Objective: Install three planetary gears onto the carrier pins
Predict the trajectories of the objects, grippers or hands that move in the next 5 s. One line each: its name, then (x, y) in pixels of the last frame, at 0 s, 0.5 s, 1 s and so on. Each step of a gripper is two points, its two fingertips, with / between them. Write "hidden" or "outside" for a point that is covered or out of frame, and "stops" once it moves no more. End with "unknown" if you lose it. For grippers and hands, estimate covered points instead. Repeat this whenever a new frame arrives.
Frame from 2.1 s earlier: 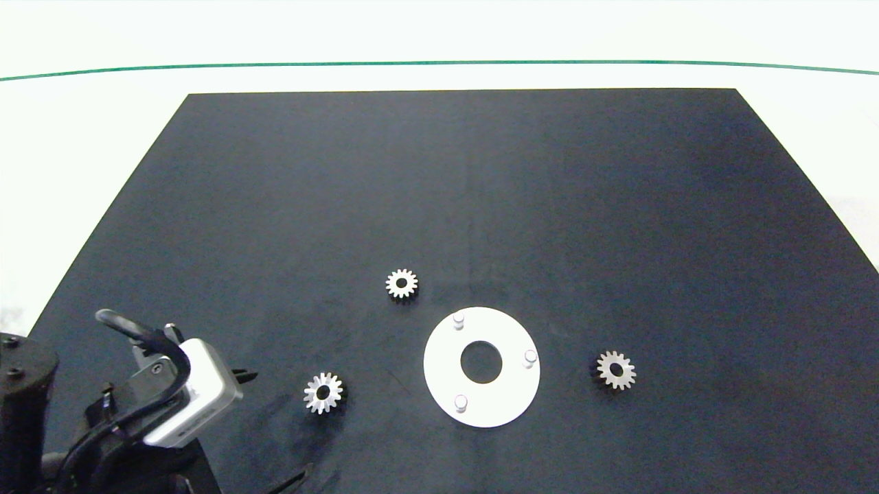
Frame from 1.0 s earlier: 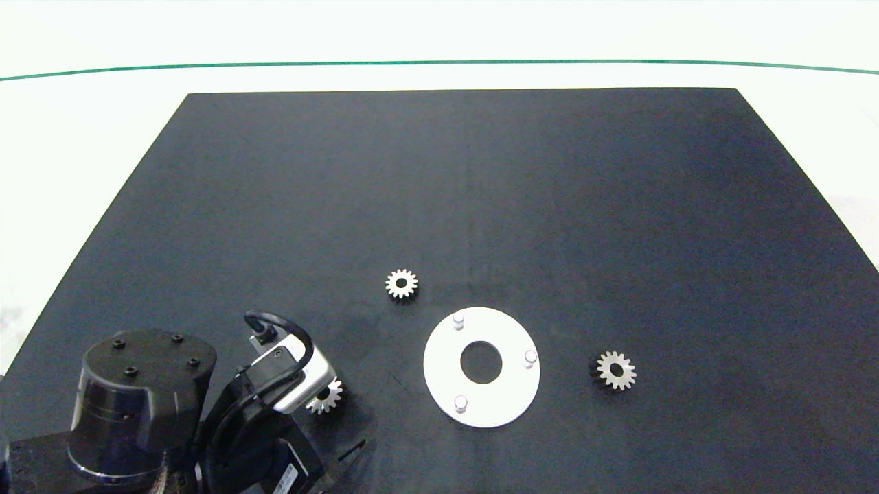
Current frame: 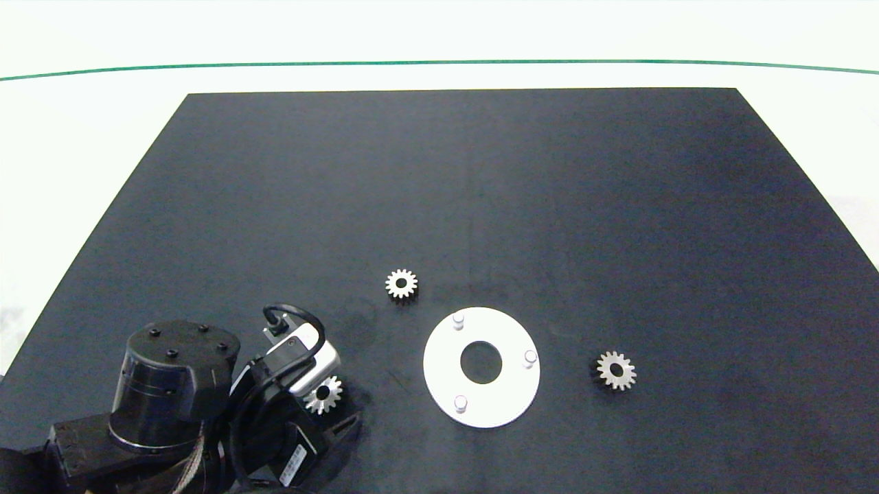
small silver gear: (323, 394) (323, 394) (325, 395) (327, 393) (334, 394) (367, 396) (401, 413) hidden hidden hidden hidden
robot's left gripper: (317, 372)/(351, 417) (319, 379)/(345, 413) (322, 383)/(340, 407) (327, 384)/(338, 398) (336, 385)/(342, 393) (365, 388)/(370, 398) (408, 398)/(414, 410) (439, 409)/(444, 421) (460, 396)/(465, 407) (469, 396)/(474, 407) (468, 394)/(473, 405)

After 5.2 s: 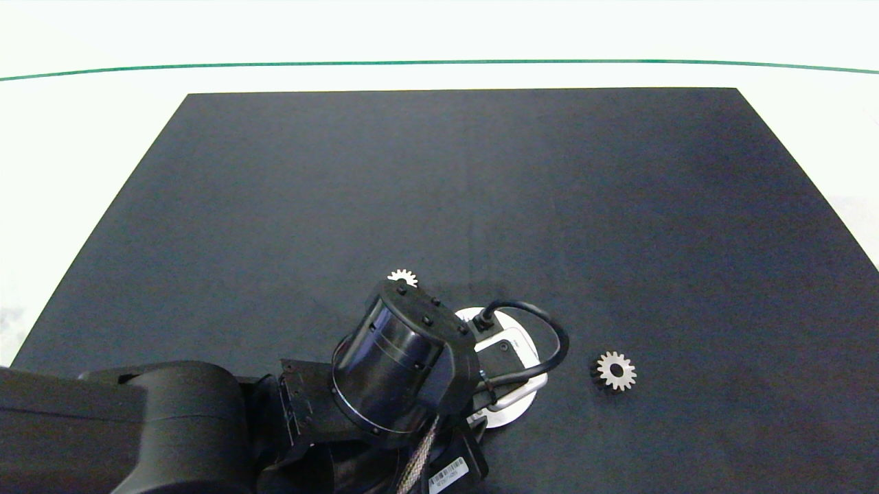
robot's left gripper: (466, 392)/(471, 403) (462, 396)/(467, 406) (464, 396)/(469, 406) (447, 360)/(489, 452) (448, 358)/(491, 451) (409, 246)/(462, 326) (404, 249)/(451, 310) (404, 250)/(448, 310) (397, 240)/(441, 298) (387, 250)/(430, 306) (383, 261)/(425, 318)

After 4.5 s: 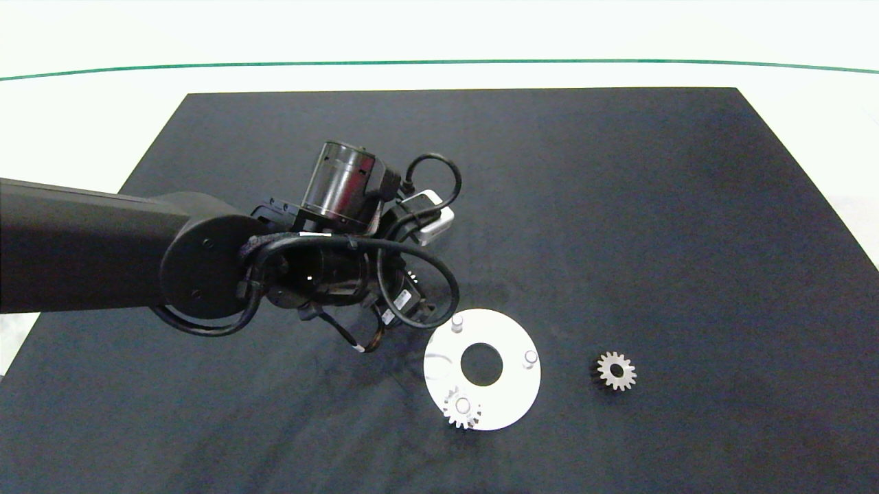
robot's left gripper: (386, 251)/(429, 307) (383, 260)/(425, 318) (388, 264)/(426, 315) (392, 269)/(424, 312) (393, 274)/(417, 308) (397, 278)/(416, 303) (400, 282)/(412, 298) (403, 286)/(408, 294) (399, 274)/(401, 276) (377, 247)/(421, 305) (378, 252)/(421, 308)

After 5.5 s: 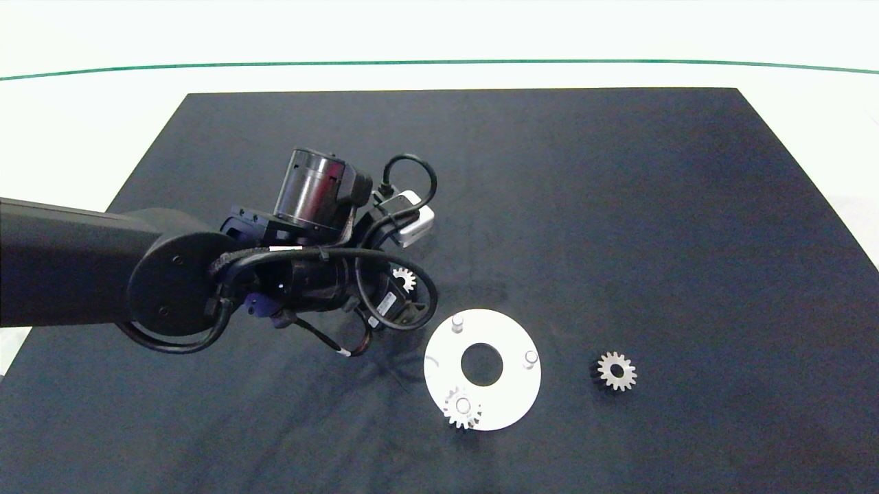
robot's left gripper: (377, 254)/(421, 308) (378, 260)/(421, 314) (381, 265)/(417, 312) (383, 269)/(413, 307) (387, 273)/(411, 303) (391, 276)/(408, 298) (395, 280)/(405, 294) (398, 285)/(403, 290) (399, 287)/(401, 289) (398, 273)/(399, 275) (377, 246)/(422, 304)

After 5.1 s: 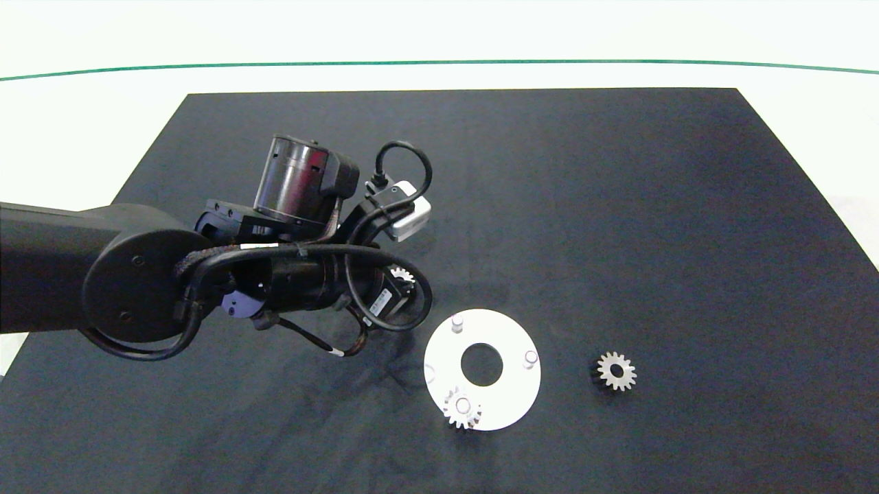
robot's left gripper: (377, 248)/(422, 305) (379, 255)/(423, 310) (380, 258)/(423, 310) (385, 265)/(420, 310) (388, 269)/(418, 306) (394, 270)/(416, 298) (396, 276)/(412, 296) (397, 279)/(406, 291) (399, 283)/(403, 288) stops

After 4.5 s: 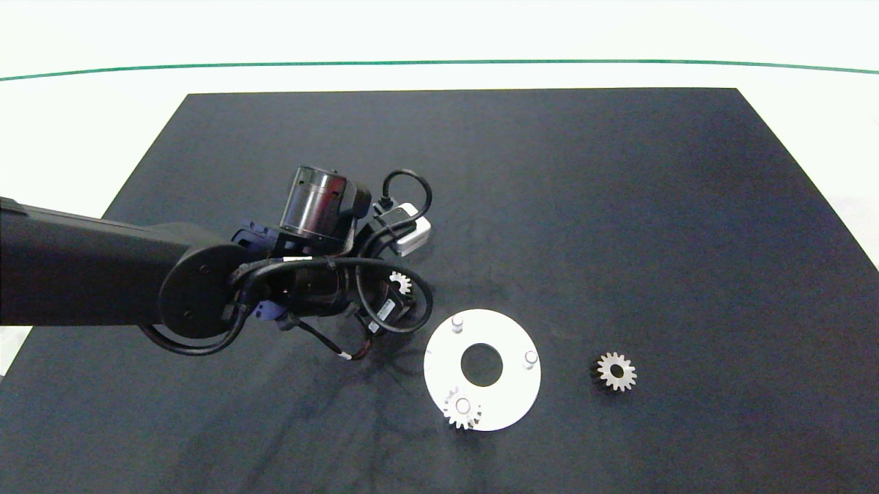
small silver gear: (397, 284) (394, 283) (417, 298) (446, 314) (457, 314) stops
robot's left gripper: (399, 287)/(400, 289) (398, 284)/(399, 286) (422, 300)/(423, 302) (448, 316)/(450, 319) (459, 316)/(461, 319) stops

